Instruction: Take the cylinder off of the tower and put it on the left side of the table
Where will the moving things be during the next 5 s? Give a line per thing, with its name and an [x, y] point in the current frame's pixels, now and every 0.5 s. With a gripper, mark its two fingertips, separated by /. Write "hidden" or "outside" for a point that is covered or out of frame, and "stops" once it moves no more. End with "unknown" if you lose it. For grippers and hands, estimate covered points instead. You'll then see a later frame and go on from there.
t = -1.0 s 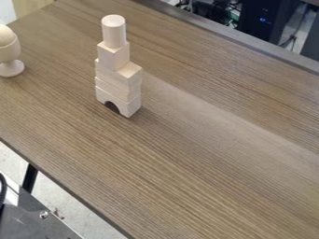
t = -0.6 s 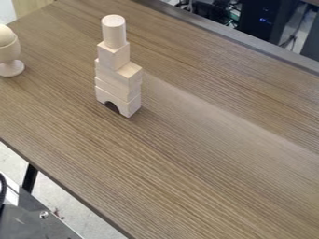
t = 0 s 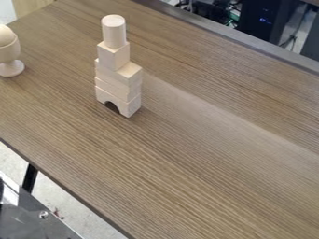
wooden cylinder: [114, 31] [114, 31] [114, 31] [114, 31] [114, 31] [114, 31] [114, 31] [115, 30] [118, 21] hidden hidden
black robot gripper: outside [101, 1]/[131, 11] [88, 3]/[116, 22] [84, 19]/[112, 35] [85, 37]/[102, 45] [84, 42]/[101, 48] [78, 34]/[111, 48] [91, 21]/[122, 32] [99, 13]/[124, 20] outside outside

